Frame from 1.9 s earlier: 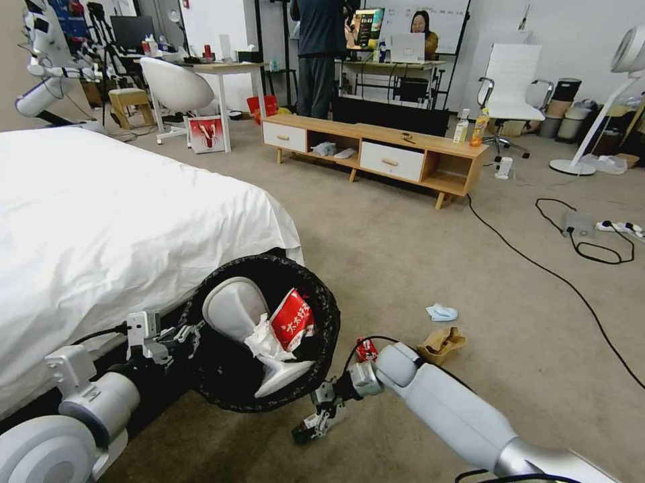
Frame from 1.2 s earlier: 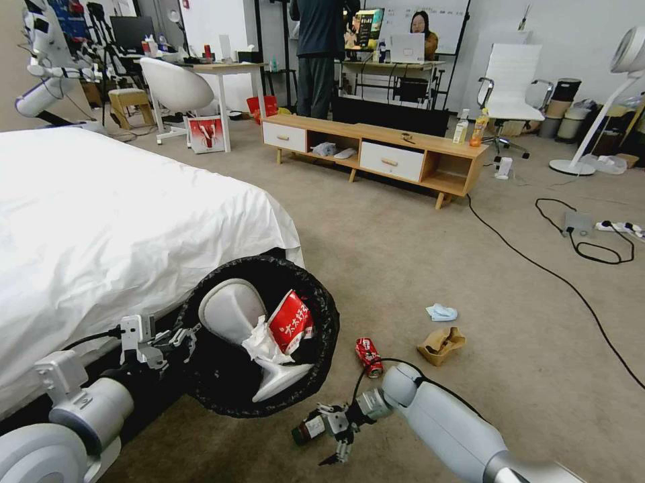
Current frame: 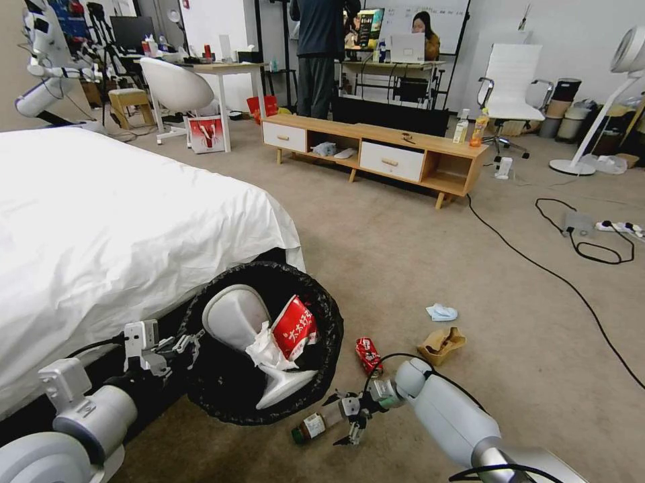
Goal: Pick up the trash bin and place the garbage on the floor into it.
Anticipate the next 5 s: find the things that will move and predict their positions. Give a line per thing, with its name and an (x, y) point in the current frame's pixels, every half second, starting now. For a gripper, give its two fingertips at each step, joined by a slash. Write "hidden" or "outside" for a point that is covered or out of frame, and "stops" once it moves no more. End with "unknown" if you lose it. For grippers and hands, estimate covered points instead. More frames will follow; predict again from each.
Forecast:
black trash bin: (261, 343) (263, 345) (264, 347) (266, 348) (268, 349) (270, 349) (271, 350) (272, 351) stops
robot's left gripper: (206, 324)/(207, 324) (208, 325)/(209, 325) (208, 327)/(209, 327) (209, 328)/(210, 328) (211, 329)/(212, 329) (213, 329)/(214, 329) (214, 330)/(215, 329) stops
robot's right gripper: (325, 408)/(335, 448) (336, 399)/(343, 438) (336, 398)/(342, 436) (339, 394)/(341, 432) (337, 393)/(338, 430) (338, 393)/(337, 430) (339, 396)/(338, 432) (340, 395)/(338, 431) (341, 394)/(339, 430) (340, 399)/(339, 428) (336, 408)/(336, 424)

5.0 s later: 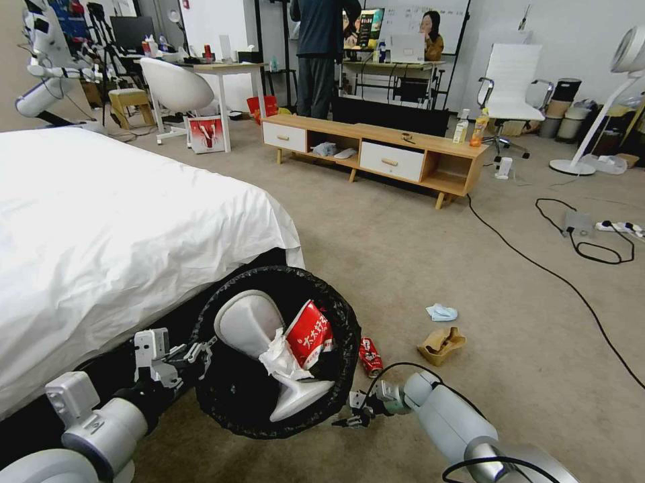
black trash bin: (276, 352) (276, 351) (270, 347) (259, 345) (253, 344) (258, 352) (279, 371) (296, 386) (301, 392) (299, 392) (290, 386)
plastic bottle with green cap: (321, 416) (322, 413) (330, 386) (388, 328) (453, 269) (410, 241) (332, 284) (298, 323) (303, 363) (304, 395) (292, 400)
robot's left gripper: (218, 330)/(219, 330) (220, 329)/(221, 329) (212, 326)/(213, 325) (201, 329)/(202, 328) (199, 326)/(200, 326) (201, 333)/(202, 333) (224, 343)/(225, 343) (257, 353)/(258, 353) (261, 354)/(263, 354) (258, 355)/(259, 355) (242, 360)/(243, 360)
robot's right gripper: (336, 408)/(336, 424) (337, 408)/(337, 424) (343, 381)/(341, 396) (415, 326)/(408, 341) (496, 278)/(482, 293) (435, 245)/(420, 267) (365, 282)/(354, 309) (337, 335)/(330, 359) (337, 348)/(331, 372) (347, 333)/(333, 385) (371, 263)/(347, 321)

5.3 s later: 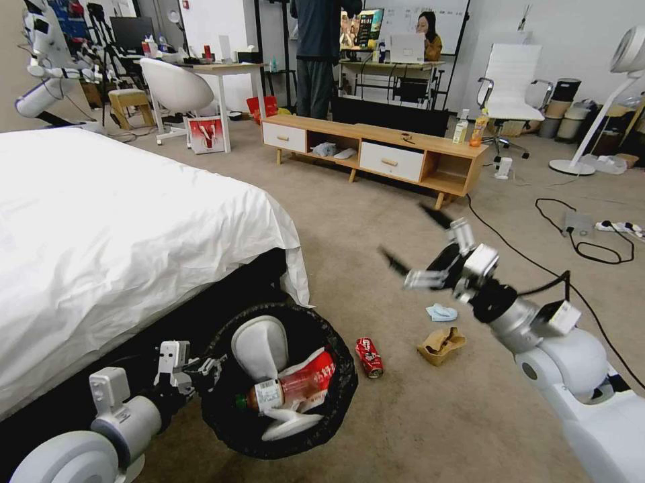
black trash bin: (279, 380) (278, 360) (280, 350) (284, 348) (285, 347) (284, 345) (282, 342) stops
plastic bottle with green cap: (281, 392) (278, 368) (279, 357) (282, 356) (283, 355) (282, 353) (280, 350) stops
crushed red soda can: (369, 358) (369, 358) (369, 358) (369, 362) (372, 380) (374, 390) stops
brown paper bag: (441, 345) (441, 345) (441, 345) (442, 349) (448, 366) (453, 376) stops
robot's left gripper: (228, 348)/(229, 348) (220, 319)/(221, 319) (222, 313)/(223, 313) (223, 312)/(224, 312) (224, 311)/(225, 311) (224, 312)/(225, 312) (223, 309)/(224, 309) (218, 301)/(219, 301) (222, 299)/(223, 299) (223, 302)/(224, 302) (224, 305)/(225, 305)
robot's right gripper: (431, 204)/(389, 242) (474, 243)/(426, 251) (487, 275)/(439, 277) (480, 273)/(433, 275) (481, 271)/(434, 272) (479, 270)/(432, 273) (469, 281)/(425, 284) (430, 318)/(393, 323) (418, 346)/(384, 353) (395, 371)/(364, 379) (381, 378)/(350, 384)

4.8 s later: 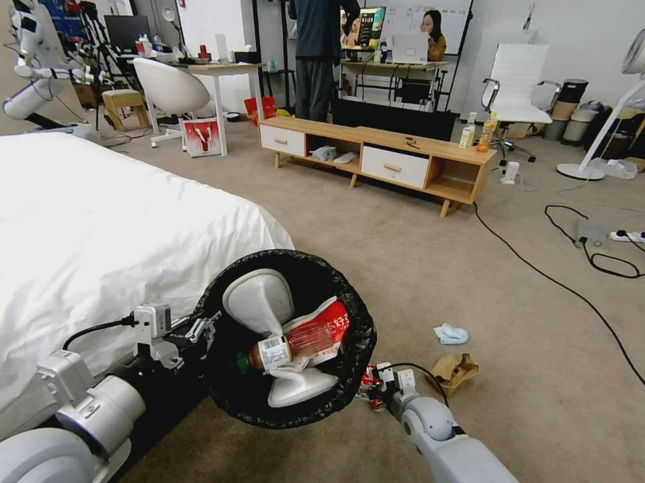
black trash bin: (286, 339) (285, 339) (284, 338) (283, 337) (284, 338) (286, 341) (292, 356) (299, 374) (306, 392) (315, 405) (311, 403)
plastic bottle with green cap: (284, 348) (284, 348) (284, 347) (283, 346) (283, 347) (284, 350) (290, 366) (297, 386) (304, 405) (312, 418) (305, 415)
crushed red soda can: (374, 388) (374, 388) (374, 388) (376, 386) (375, 387) (393, 366) (377, 346) (353, 328) (328, 310) (317, 348) (319, 349)
robot's left gripper: (223, 304)/(224, 304) (223, 305)/(224, 305) (223, 303)/(224, 303) (222, 303)/(223, 303) (223, 304)/(224, 304) (223, 307)/(225, 307) (224, 318)/(225, 318) (229, 334)/(230, 334) (248, 355)/(249, 355) (269, 365)/(270, 365) (263, 363)/(264, 363)
robot's right gripper: (384, 378)/(353, 385) (386, 377)/(356, 382) (396, 383)/(367, 389) (393, 386)/(367, 393) (386, 388)/(372, 392) (398, 370)/(387, 373) (459, 293)/(445, 295) (424, 221)/(409, 229) (336, 279)/(326, 298) (321, 335)/(315, 355) (325, 335)/(316, 363)

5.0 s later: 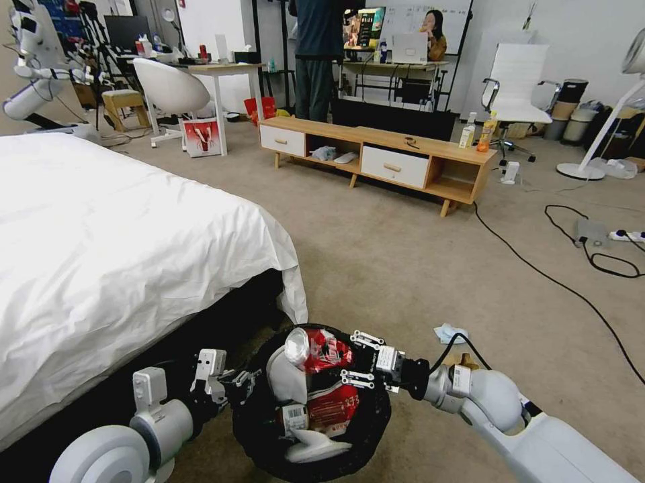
black trash bin: (311, 403) (315, 397) (311, 393) (300, 383) (295, 369) (297, 369) (300, 371) (302, 373) stops
crushed red soda can: (319, 349) (304, 364) (299, 408) (291, 398) (286, 383) (288, 382) (290, 385) (292, 387) stops
robot's left gripper: (263, 363)/(264, 363) (263, 364)/(264, 364) (259, 365)/(260, 365) (244, 353)/(245, 353) (238, 340)/(239, 340) (242, 338)/(243, 338) (244, 340)/(245, 340) (244, 341)/(245, 341) stops
robot's right gripper: (325, 335)/(316, 363) (336, 313)/(318, 366) (352, 281)/(331, 334) (400, 216)/(366, 259) (509, 252)/(462, 253) (514, 357)/(469, 337) (512, 382)/(471, 359) (488, 392)/(453, 368) (471, 391)/(440, 368) (461, 384)/(432, 364) (452, 381)/(424, 362)

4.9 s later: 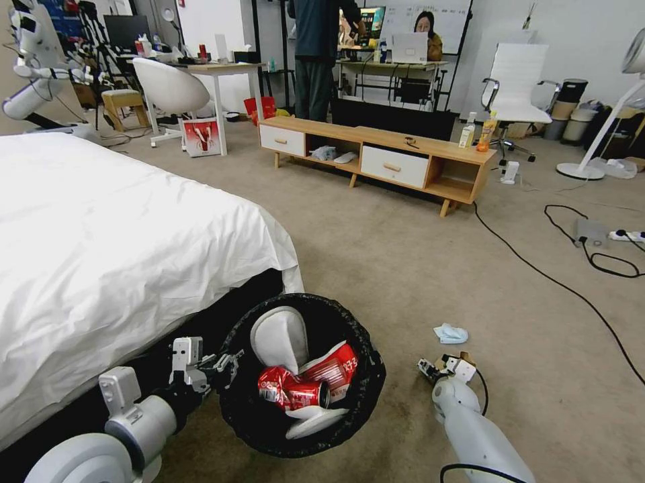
black trash bin: (302, 375) (303, 377) (303, 377) (303, 377) (302, 375) (301, 377) (300, 376) (300, 373) (300, 370) (300, 363) (297, 356)
crushed red soda can: (293, 389) (294, 391) (293, 391) (293, 391) (293, 389) (292, 391) (292, 392) (291, 390) (291, 388) (292, 381) (289, 377)
brown paper bag: (450, 372) (448, 369) (443, 366) (455, 360) (475, 310) (462, 224) (420, 210) (374, 246) (329, 282) (319, 286) (303, 295)
robot's right gripper: (452, 381)/(424, 361) (455, 381)/(437, 370) (451, 377)/(448, 375) (461, 376)/(461, 376) (492, 332)/(492, 332) (485, 225)/(485, 225) (396, 200)/(396, 200) (322, 269)/(322, 270) (331, 296)/(331, 296) (335, 293)/(335, 293) (345, 274)/(326, 299)

